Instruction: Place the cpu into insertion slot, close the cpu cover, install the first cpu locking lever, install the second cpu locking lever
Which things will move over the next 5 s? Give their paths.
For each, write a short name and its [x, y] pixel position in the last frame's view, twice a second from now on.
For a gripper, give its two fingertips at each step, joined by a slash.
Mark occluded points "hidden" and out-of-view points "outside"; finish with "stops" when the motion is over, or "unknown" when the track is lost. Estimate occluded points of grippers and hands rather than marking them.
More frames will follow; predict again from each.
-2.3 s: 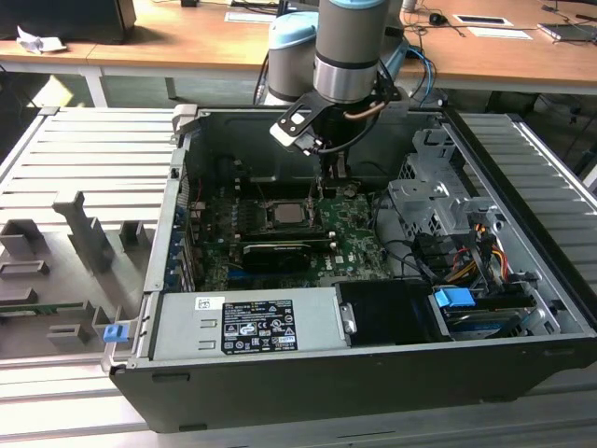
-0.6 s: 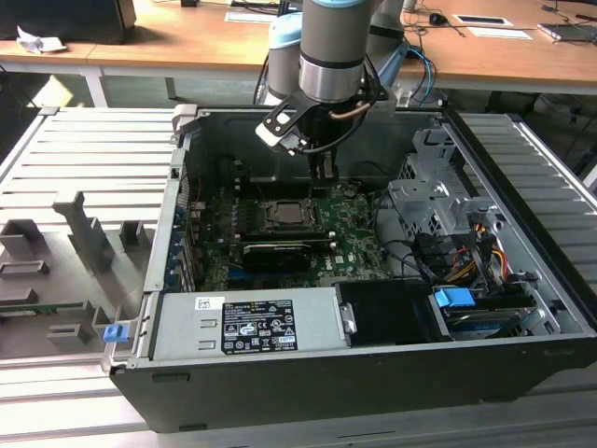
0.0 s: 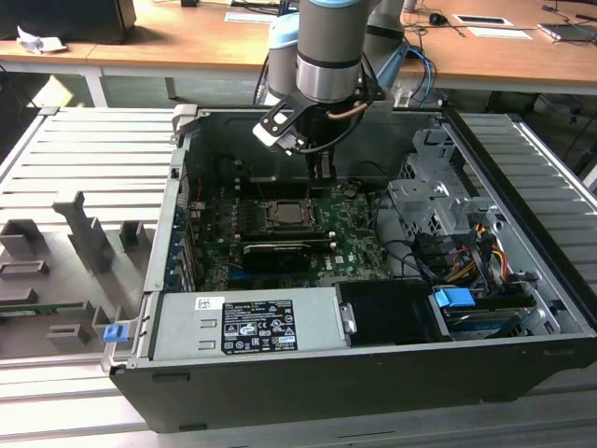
gripper: [314, 199]/[314, 199] [312, 199]/[312, 199] [308, 199]/[308, 199] [301, 200]/[301, 199] [295, 200]/[295, 199] [291, 200]/[291, 200] [289, 200]/[289, 200] [289, 199]/[289, 198] [290, 181]/[290, 181] stops

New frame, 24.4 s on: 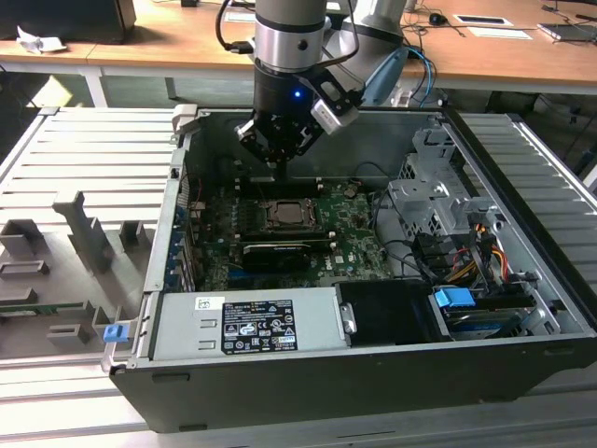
gripper: [278, 182]/[278, 182] [278, 182]/[277, 182] [277, 182]/[277, 182] [277, 182]/[277, 182] [277, 182]/[277, 182] [276, 182]/[276, 182] [273, 182]/[273, 182] [270, 182]/[270, 182] [265, 184]/[264, 185] [257, 187]/[257, 187] [257, 189]/[256, 189]

